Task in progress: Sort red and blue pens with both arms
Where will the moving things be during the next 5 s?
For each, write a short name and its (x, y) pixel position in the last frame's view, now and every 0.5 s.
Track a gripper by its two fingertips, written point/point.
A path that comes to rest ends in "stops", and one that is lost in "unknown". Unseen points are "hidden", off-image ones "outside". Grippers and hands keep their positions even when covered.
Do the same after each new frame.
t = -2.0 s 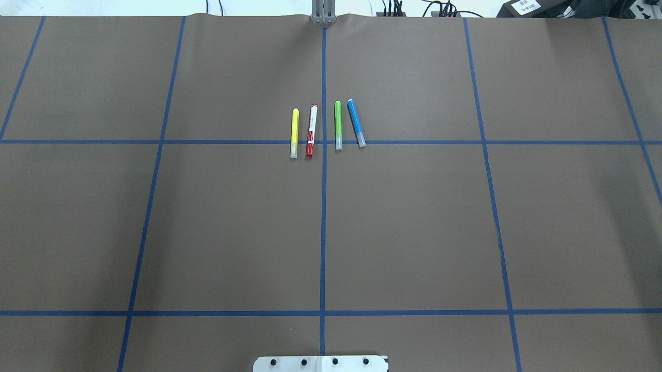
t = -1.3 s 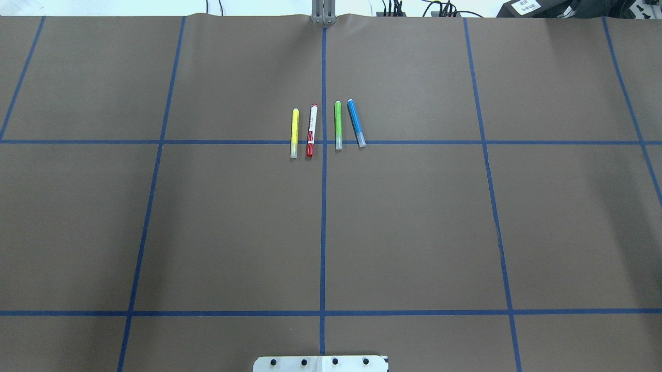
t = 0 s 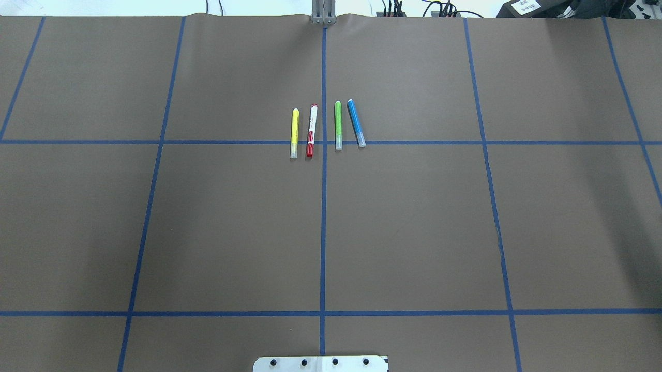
left gripper: outside outside (150, 129)/(195, 130) (204, 134)/(245, 135) (275, 141)/(310, 141) (299, 146)/(323, 146) (301, 149)/(321, 150) (302, 152)/(320, 153) (303, 154)/(319, 155) stops

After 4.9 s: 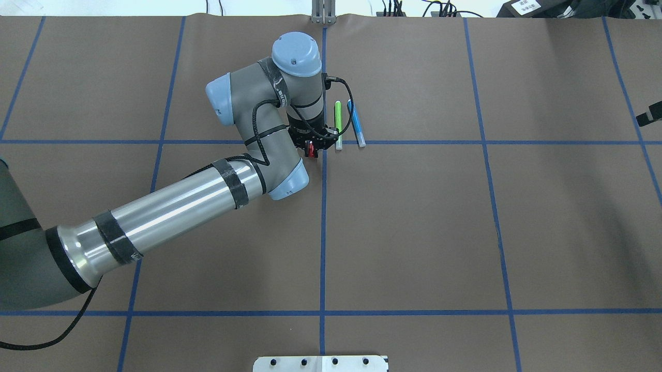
red and white pen: (311, 130) (315, 127) (306, 124) (233, 137) (135, 158) hidden hidden hidden hidden hidden hidden
left gripper: (306, 156)/(317, 157) (308, 152)/(319, 153) (299, 153)/(310, 155) (216, 175)/(227, 169) (105, 200)/(117, 191) outside outside outside outside outside outside

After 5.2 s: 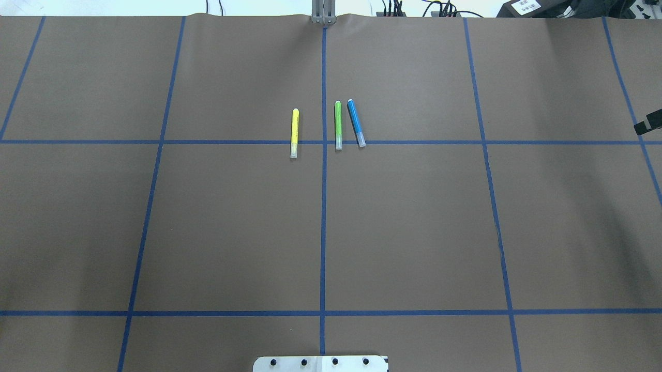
right gripper: (636, 130)/(661, 130) (636, 130)/(661, 130) (636, 130)/(661, 130) (636, 130)/(661, 130) (636, 130)/(661, 130) (636, 130)/(661, 130) (635, 131)/(661, 131) (634, 132)/(661, 132) (602, 127)/(632, 128) (532, 116)/(568, 118) (462, 108)/(503, 111)

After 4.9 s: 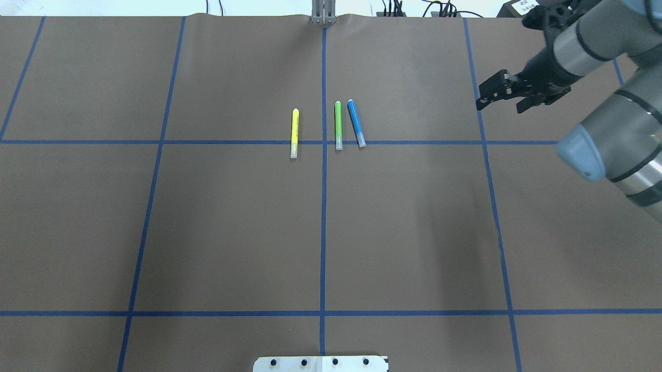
right gripper: (478, 107)/(518, 111) (406, 111)/(447, 113) (363, 115)/(401, 115) (352, 123)/(382, 123) (352, 139)/(371, 138) (355, 146)/(366, 145) (356, 147)/(366, 146) (355, 147)/(365, 146) (354, 146)/(363, 145) (360, 140)/(369, 138) (369, 130)/(379, 128)

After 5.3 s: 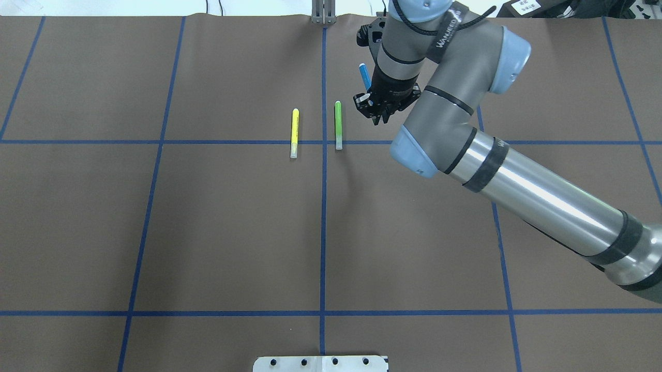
blue pen: (370, 90) (416, 99) (473, 121) (541, 154) (655, 215) hidden hidden hidden hidden hidden hidden
right gripper: (375, 124)/(385, 122) (433, 134)/(441, 129) (496, 157)/(505, 151) (545, 176)/(553, 168) outside outside outside outside outside outside outside

